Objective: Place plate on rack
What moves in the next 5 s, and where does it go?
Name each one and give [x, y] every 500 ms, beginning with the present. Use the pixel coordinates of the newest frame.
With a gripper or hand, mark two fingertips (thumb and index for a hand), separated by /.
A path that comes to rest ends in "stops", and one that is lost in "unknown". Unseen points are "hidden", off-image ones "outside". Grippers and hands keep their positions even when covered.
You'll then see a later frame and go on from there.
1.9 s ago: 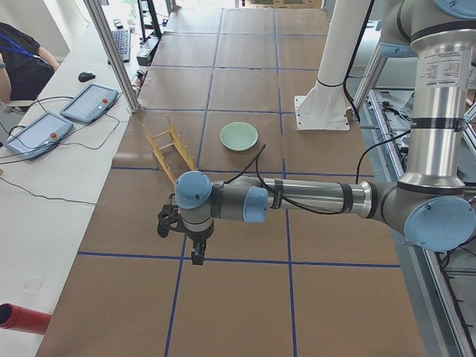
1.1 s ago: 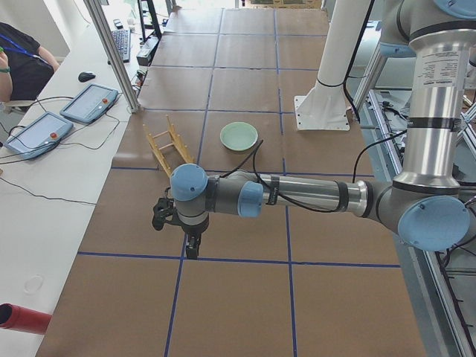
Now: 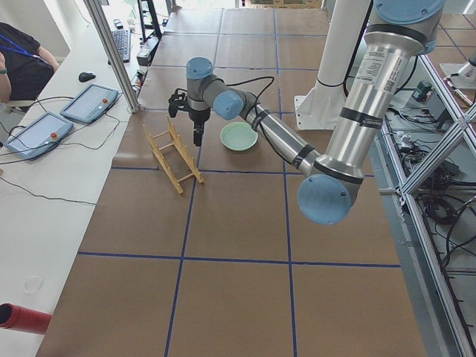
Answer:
light green plate: [239, 136] [239, 136] [239, 136] [239, 136] [239, 136] [239, 136] [239, 136] [240, 136] [241, 132] [227, 113] [206, 90]
robot's left gripper: [199, 144]/[202, 127] [218, 117]/[219, 103] [235, 116]/[234, 104] [233, 126]/[232, 114] [234, 128]/[233, 116] [238, 129]/[237, 119] [240, 129]/[240, 121] [240, 126]/[240, 124] [240, 121]/[240, 121] [232, 100]/[232, 100] [207, 68]/[207, 67]

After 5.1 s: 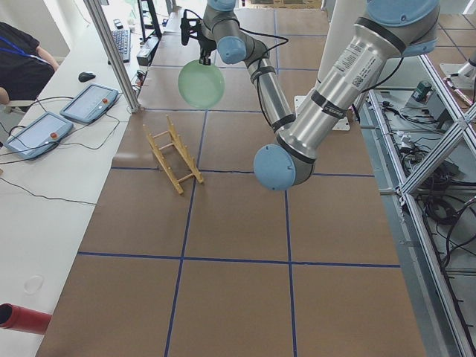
light green plate: [201, 84] [190, 79] [183, 84] [177, 89] [171, 95] [162, 102] [158, 106] [154, 109] [152, 114] [153, 119] [158, 121]
robot's left gripper: [203, 64]/[203, 63] [191, 57]/[191, 56] [185, 65]/[185, 65] [175, 69]/[175, 69] [173, 80]/[173, 79] [163, 86]/[163, 85] [156, 89]/[156, 88] [153, 92]/[153, 92] [152, 96]/[151, 96] [152, 102]/[152, 101] [157, 105]/[157, 104]

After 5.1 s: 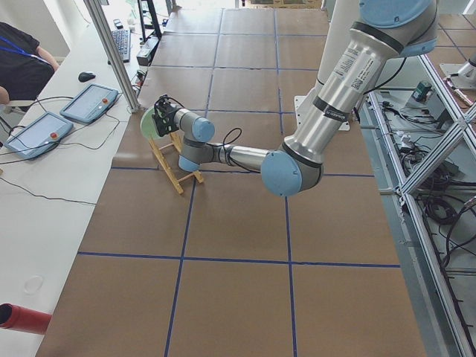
human hand on the right: outside outside outside outside outside outside outside outside outside [42, 53]/[39, 58] [36, 47]/[28, 55]
robot's left gripper: [157, 105]/[157, 105] [159, 113]/[155, 99] [160, 118]/[155, 98] [160, 121]/[161, 99] [162, 136]/[168, 114] [164, 156]/[175, 137] [169, 189]/[183, 173] [176, 222]/[190, 203] [193, 253]/[201, 228] [204, 263]/[209, 237] [207, 266]/[210, 239]

